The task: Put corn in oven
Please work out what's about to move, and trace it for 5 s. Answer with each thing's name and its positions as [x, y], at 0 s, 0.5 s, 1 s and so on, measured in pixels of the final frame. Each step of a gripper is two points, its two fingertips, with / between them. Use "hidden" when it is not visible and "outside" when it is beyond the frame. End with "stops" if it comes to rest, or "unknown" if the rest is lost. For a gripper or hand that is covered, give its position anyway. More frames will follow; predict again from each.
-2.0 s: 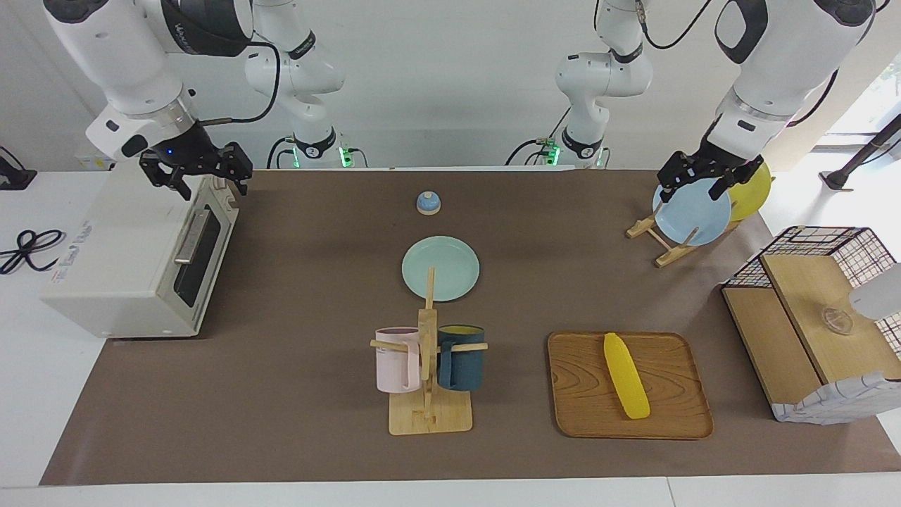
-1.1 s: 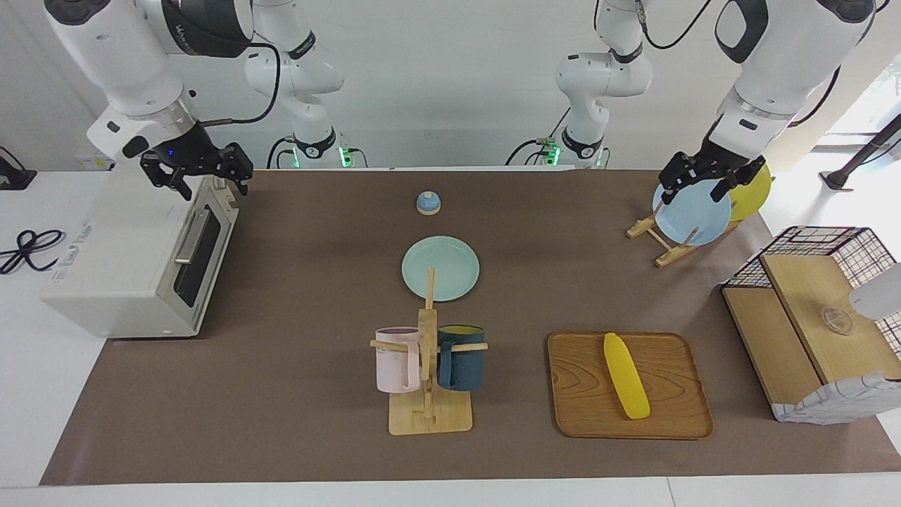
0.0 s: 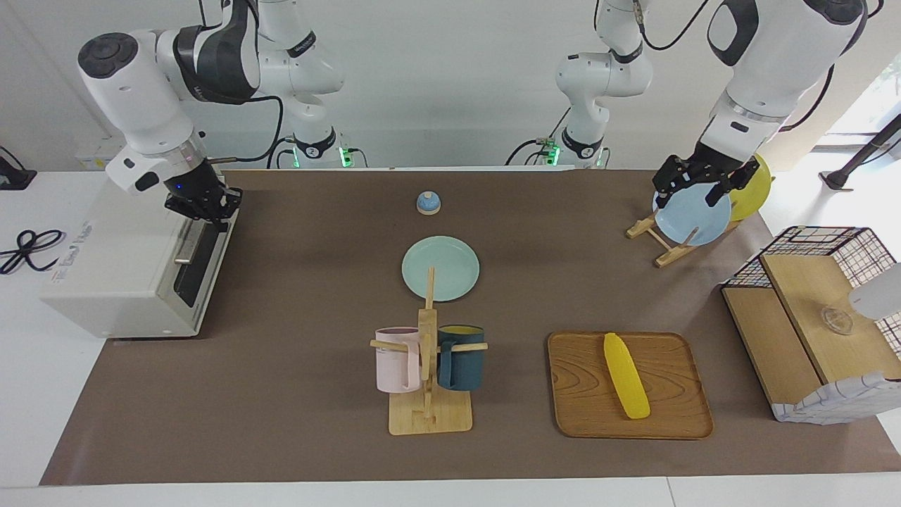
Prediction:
yellow corn cob: [626, 375] [626, 375] [626, 375] [626, 375] [626, 375] [626, 375] [626, 375] [622, 362] [595, 316] [535, 265] [456, 237]
oven door with glass window: [200, 255] [200, 255] [200, 255] [200, 255] [203, 256] [216, 260] [235, 268] [245, 275] stops
robot's left gripper: [664, 205]/[710, 202] [649, 259]/[694, 256] [624, 313]/[667, 311] [610, 364]/[652, 361] [618, 379]/[659, 375] [612, 393]/[651, 388] [616, 395]/[647, 391] [618, 391]/[641, 387] [589, 340]/[611, 333] [511, 267]/[533, 261] [446, 252]/[467, 250]
robot's right gripper: [222, 229]/[223, 229] [208, 236]/[209, 236] [196, 235]/[196, 235] [192, 237]/[193, 237] [200, 238]/[201, 238] [247, 252]/[247, 252] [275, 274]/[275, 274] [287, 287]/[287, 287] [302, 287]/[303, 287] [297, 283]/[300, 283] [260, 250]/[284, 248]

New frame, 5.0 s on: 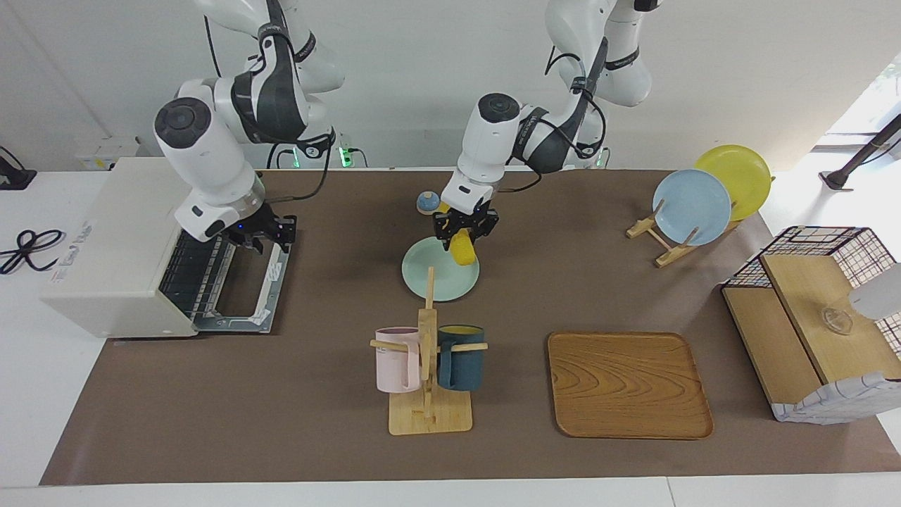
yellow corn cob: [456, 237] [446, 252] [438, 263] [434, 265] [434, 265] [434, 265] [434, 265] [434, 265] [425, 267] [400, 272] [340, 260]
pale green plate: [441, 268] [441, 268] [441, 268] [441, 268] [441, 268] [441, 268] [441, 268] [441, 268] [434, 269] [414, 273] [354, 264]
robot's left gripper: [447, 252]/[468, 249] [429, 273]/[450, 273] [424, 276]/[453, 276] [470, 264]/[508, 263] [561, 256]/[603, 255] [659, 238]/[703, 235] [666, 233]/[710, 230] [667, 211]/[712, 208] [667, 205]/[712, 202] [665, 213]/[710, 210] [662, 212]/[707, 210]
robot's right gripper: [261, 251]/[284, 250] [258, 237]/[292, 234] [270, 242]/[316, 236] [276, 242]/[321, 235] [357, 242]/[401, 238] [454, 248]/[493, 245] [464, 267]/[496, 264] [468, 267]/[487, 266] [476, 266]/[478, 265] [451, 265]/[452, 265] [375, 257]/[376, 257]

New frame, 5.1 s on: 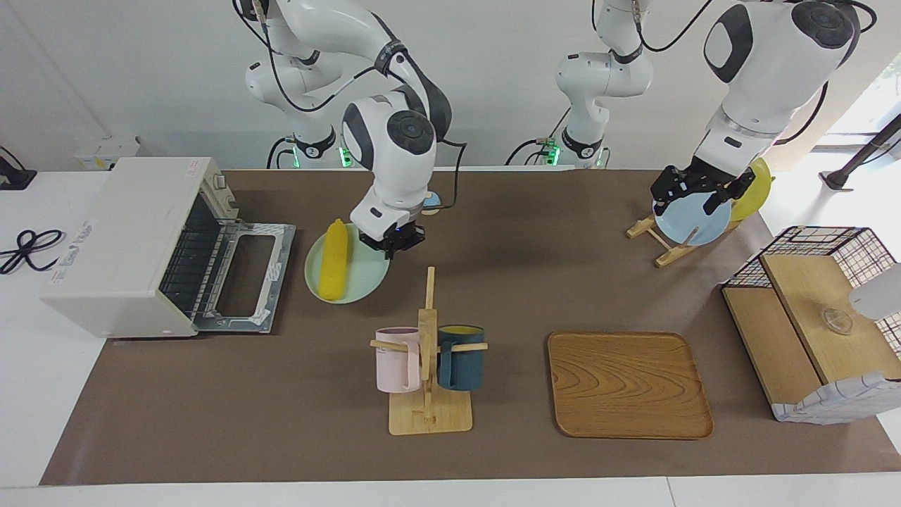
yellow corn cob: [334, 259] [225, 266] [194, 267] [185, 264] [193, 262] [193, 262] [193, 262] [191, 262] [187, 260] [183, 259] [176, 258]
pale green plate: [348, 263] [234, 269] [206, 269] [198, 266] [203, 263] [203, 263] [203, 263] [201, 263] [197, 262] [193, 261] [183, 259]
oven door with glass window: [246, 277] [246, 277] [246, 277] [246, 277] [246, 277] [246, 277] [246, 277] [245, 276] [242, 273] [239, 270] [211, 257]
robot's right gripper: [367, 257]/[368, 257] [279, 260]/[280, 260] [246, 259]/[247, 259] [234, 257]/[235, 257] [232, 257]/[241, 257] [231, 252]/[247, 251] [270, 270]/[271, 270] [293, 283]/[293, 283] [290, 284]/[291, 284] [274, 269]/[274, 269] [208, 242]/[209, 242]

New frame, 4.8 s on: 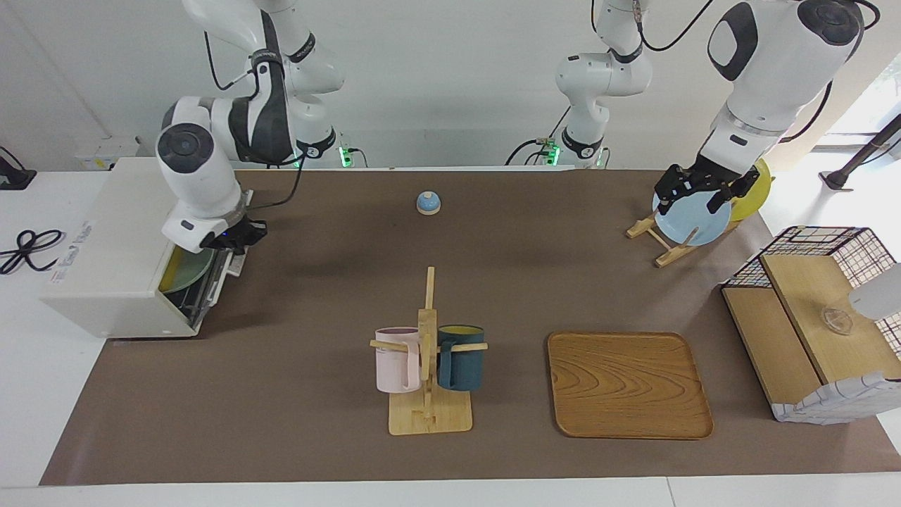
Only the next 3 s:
robot's right gripper: [239, 251]/[239, 251] [202, 239]/[202, 239] [194, 219]/[194, 219] [203, 202]/[214, 200] [186, 202]/[235, 193] [193, 203]/[244, 194] [194, 202]/[246, 195]

